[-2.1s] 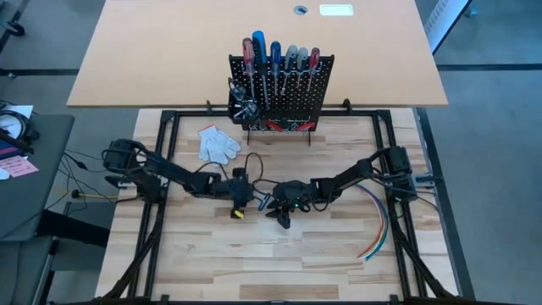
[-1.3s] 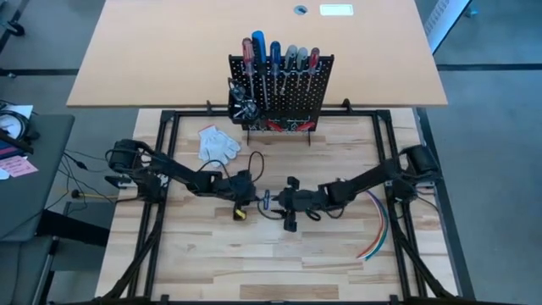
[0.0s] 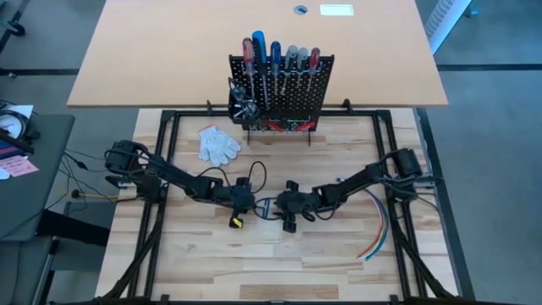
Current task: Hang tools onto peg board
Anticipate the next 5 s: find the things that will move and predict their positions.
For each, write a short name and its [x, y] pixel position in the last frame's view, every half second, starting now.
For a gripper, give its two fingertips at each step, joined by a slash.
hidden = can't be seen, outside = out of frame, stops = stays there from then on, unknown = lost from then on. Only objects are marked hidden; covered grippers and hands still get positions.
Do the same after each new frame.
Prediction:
blue T-handle hex key: [259, 208] [255, 210] [257, 212] [256, 212] [254, 212] [251, 211] stops
robot's left gripper: [250, 208]/[250, 209] [252, 210]/[252, 210] [253, 211]/[253, 211] [254, 211]/[254, 211] [253, 210]/[253, 210] [248, 205]/[248, 205] [232, 207]/[232, 207] [228, 209]/[228, 214] [225, 208]/[225, 215] [230, 208]/[230, 215] [230, 208]/[230, 215]
robot's right gripper: [273, 214]/[274, 205] [271, 219]/[271, 208] [271, 219]/[271, 208] [263, 213]/[264, 201] [257, 217]/[258, 205] [257, 217]/[257, 210] [258, 212]/[258, 212] [255, 212]/[255, 212] [255, 210]/[255, 210] [256, 209]/[256, 209] [253, 213]/[254, 205]

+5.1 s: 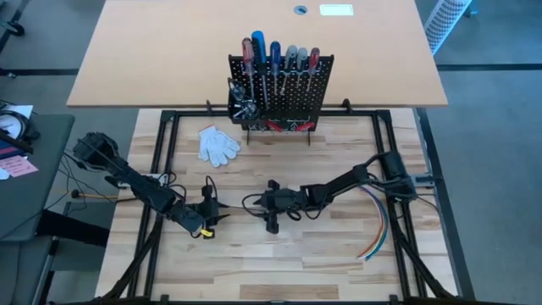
blue T-handle hex key: [246, 209] [246, 209] [246, 208] [249, 208] [249, 203] [244, 208] [240, 216] [240, 214] [244, 207] [261, 165] [264, 126]
robot's left gripper: [230, 208]/[230, 215] [232, 209]/[232, 215] [239, 204]/[238, 210] [243, 209]/[243, 209] [235, 205]/[235, 206] [225, 210]/[225, 210] [221, 216]/[221, 216] [221, 215]/[221, 215] [222, 208]/[222, 210] [220, 200]/[221, 206] [220, 199]/[221, 206]
robot's right gripper: [253, 215]/[254, 204] [255, 210]/[255, 209] [254, 210]/[254, 210] [253, 212]/[253, 212] [266, 212]/[266, 203] [268, 214]/[267, 203] [255, 213]/[253, 202] [249, 213]/[249, 211] [257, 208]/[257, 207] [271, 171]/[271, 170] [277, 137]/[277, 136]

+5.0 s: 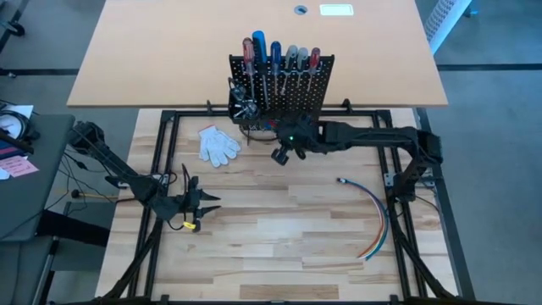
blue T-handle hex key: [264, 126] [265, 122] [265, 121] [262, 120] [261, 113] [261, 114] [260, 115] [259, 115] stops
robot's left gripper: [220, 199]/[221, 206] [220, 199]/[221, 206] [220, 199]/[221, 206] [220, 199]/[221, 206] [220, 199]/[221, 206] [221, 197]/[221, 203] [222, 195]/[222, 201] [224, 177]/[226, 183] stops
robot's right gripper: [277, 137]/[277, 136] [279, 134]/[280, 133] [279, 136]/[279, 135] [277, 134]/[277, 133] [277, 125]/[278, 125] [279, 132]/[280, 131] [280, 129]/[280, 128] stops

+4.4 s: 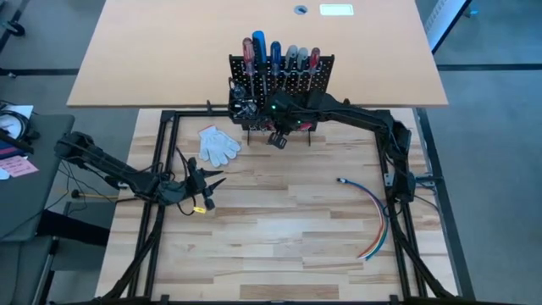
robot's left gripper: [223, 171]/[226, 177] [224, 172]/[226, 178] [226, 167]/[228, 172] [234, 159]/[235, 160] [245, 145]/[245, 145] [249, 132]/[249, 132] [255, 125]/[258, 129] [251, 120]/[255, 124] [257, 121]/[260, 126] stops

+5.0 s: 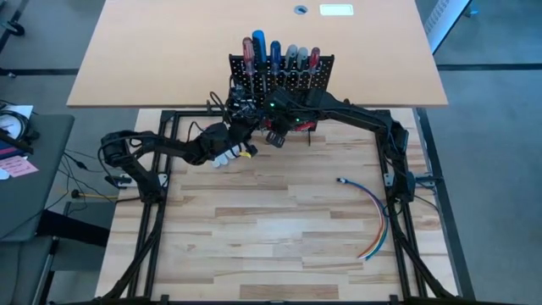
blue T-handle hex key: [255, 114] [254, 115] [252, 116] [251, 115] [251, 114] [250, 115] [249, 116] [250, 118] [252, 122] [252, 125] [253, 128]
robot's left gripper: [258, 123]/[259, 123] [258, 124]/[258, 124] [253, 129]/[257, 137] [251, 131]/[254, 139] [256, 143]/[258, 151] [243, 152]/[245, 158] [238, 151]/[240, 157] [241, 153]/[243, 159] stops
robot's right gripper: [273, 129]/[276, 123] [275, 126]/[275, 126] [275, 129]/[275, 129] [272, 127]/[273, 127] [269, 123]/[269, 123] [269, 124]/[269, 123] [267, 125]/[267, 124] [268, 126]/[268, 124] [279, 136]/[281, 128] [289, 144]/[290, 135] [307, 153]/[308, 145]

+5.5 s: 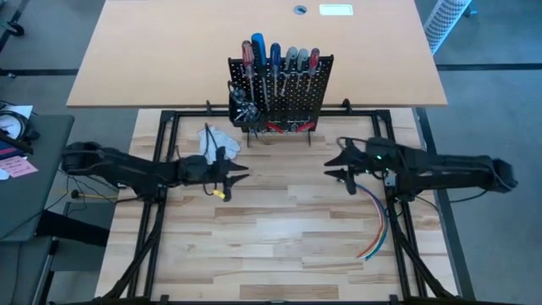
robot's left gripper: [251, 168]/[251, 174] [212, 163]/[212, 164] [213, 171]/[213, 171] [213, 171]/[213, 171] [214, 171]/[214, 171] [215, 175]/[215, 175] [213, 173]/[213, 173] [214, 173]/[214, 173] [214, 172]/[214, 172] [214, 177]/[214, 178] [214, 180]/[214, 180]
robot's right gripper: [323, 172]/[323, 165] [334, 175]/[332, 168] [339, 184]/[337, 179] [343, 176]/[343, 174] [342, 186]/[342, 185] [340, 184]/[339, 183] [341, 187]/[341, 186] [346, 199]/[345, 198] [346, 198]/[345, 197] [342, 187]/[342, 186] [341, 192]/[341, 191]

